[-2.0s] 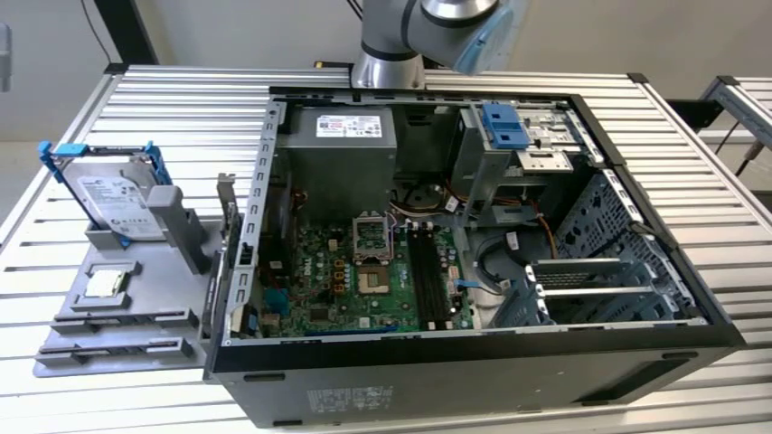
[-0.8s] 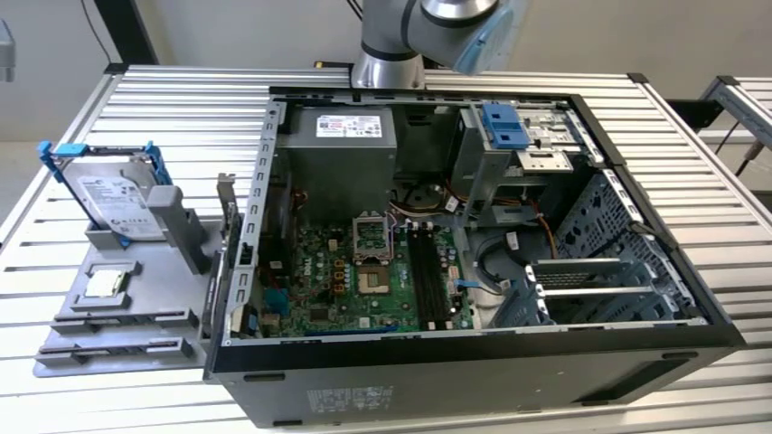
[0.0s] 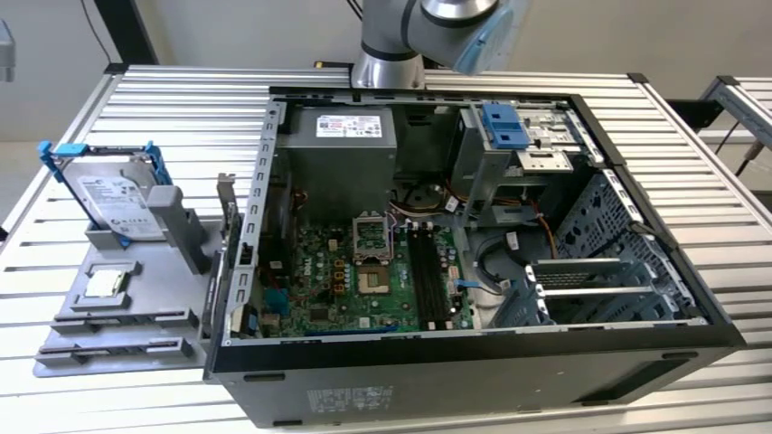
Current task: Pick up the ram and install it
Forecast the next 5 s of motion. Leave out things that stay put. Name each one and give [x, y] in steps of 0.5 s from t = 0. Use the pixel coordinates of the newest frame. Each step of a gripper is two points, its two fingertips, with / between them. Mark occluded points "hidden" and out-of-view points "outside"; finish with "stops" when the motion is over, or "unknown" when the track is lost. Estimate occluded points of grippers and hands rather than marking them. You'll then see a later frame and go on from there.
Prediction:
gripper: outside outside outside [0, 205]/outside [8, 212]/outside [15, 219]/outside [22, 225]/outside [28, 230]/outside [33, 236]/outside [40, 242]/outside [46, 247]/[1, 340]

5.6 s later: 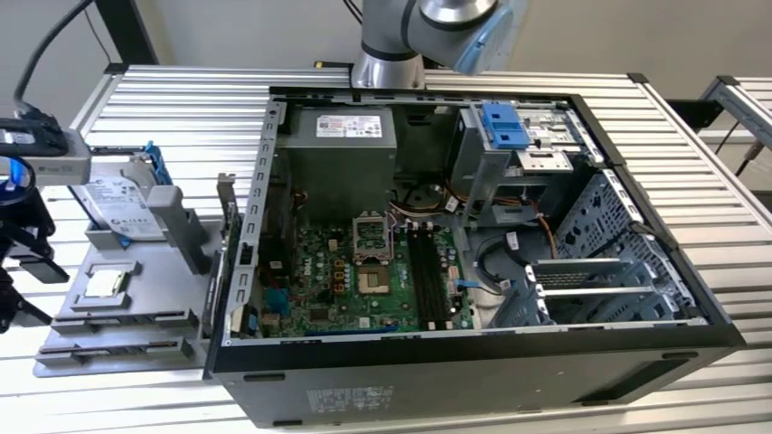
gripper: [52, 254]/[10, 345] [58, 259]/[17, 349] [63, 264]/[24, 353] [68, 274]/[30, 363] [73, 282]/[37, 370] [79, 291]/[45, 380] [86, 297]/[54, 385] [96, 301]/[65, 388] [102, 305]/[73, 390] [107, 305]/[79, 389] [108, 304]/[81, 386]

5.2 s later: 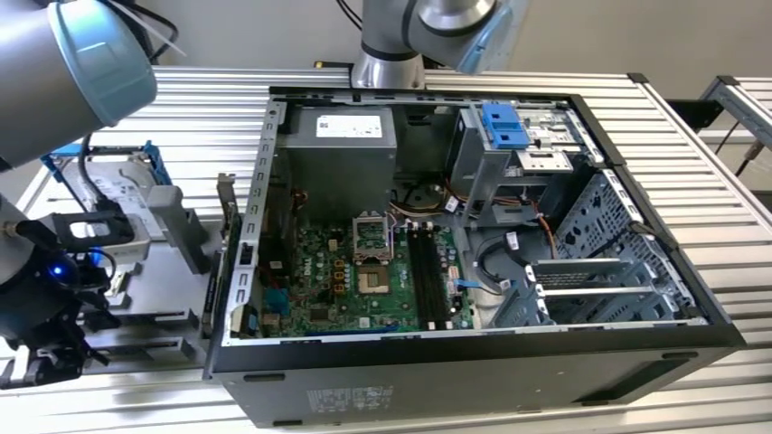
gripper: [106, 304]/[79, 386] [105, 306]/[78, 387] [105, 306]/[78, 387] [105, 306]/[78, 387] [105, 306]/[78, 387] [99, 348]/[99, 348] stops

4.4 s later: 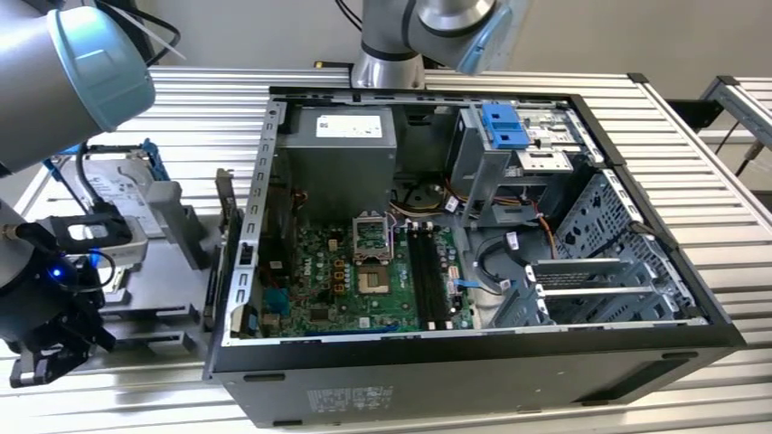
RAM stick: [115, 345] [115, 344] [113, 342] [107, 334] [99, 325] [89, 314] [76, 301] [63, 287] [52, 273] [47, 259] [41, 244]
gripper: [99, 349]/[99, 349] [99, 349]/[99, 349] [94, 345]/[94, 345] [83, 337]/[83, 337] [71, 327]/[71, 327] [57, 317]/[57, 317] [43, 306]/[43, 306] [26, 294]/[26, 294] [8, 280]/[8, 280] outside outside

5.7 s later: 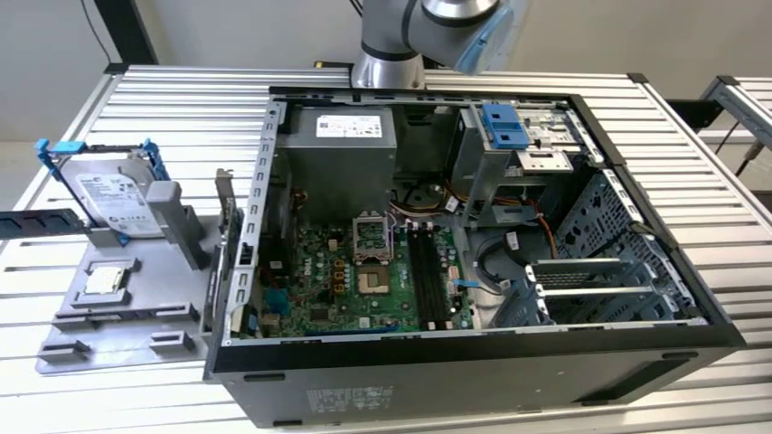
RAM stick: [34, 224] [39, 224] [54, 223] [72, 223] [97, 224] [123, 224] [155, 223] [187, 222] [220, 221] [252, 220] [284, 219]
gripper: outside outside outside [19, 227]/[19, 227] [57, 226]/[57, 226] [93, 224]/[93, 224] [128, 223]/[128, 223] [163, 222]/[163, 222] [197, 221]/[197, 221] [230, 220]/[230, 220] [263, 220]/[263, 220]

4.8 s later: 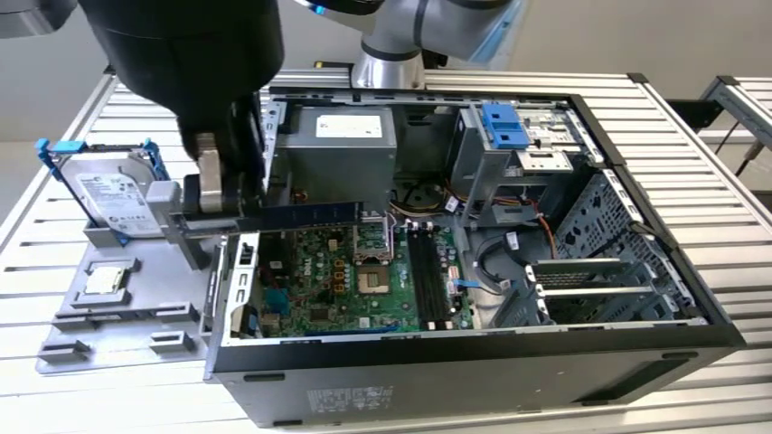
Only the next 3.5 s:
RAM stick: [271, 219] [300, 218] [328, 217] [359, 216] [386, 215] [411, 214] [436, 214] [461, 213]
gripper: [250, 220]/[250, 220] [283, 219]/[283, 219] [314, 218]/[314, 218] [343, 217]/[343, 217] [373, 216]/[373, 216] [399, 216]/[399, 216] [427, 215]/[427, 215] [451, 214]/[451, 214]

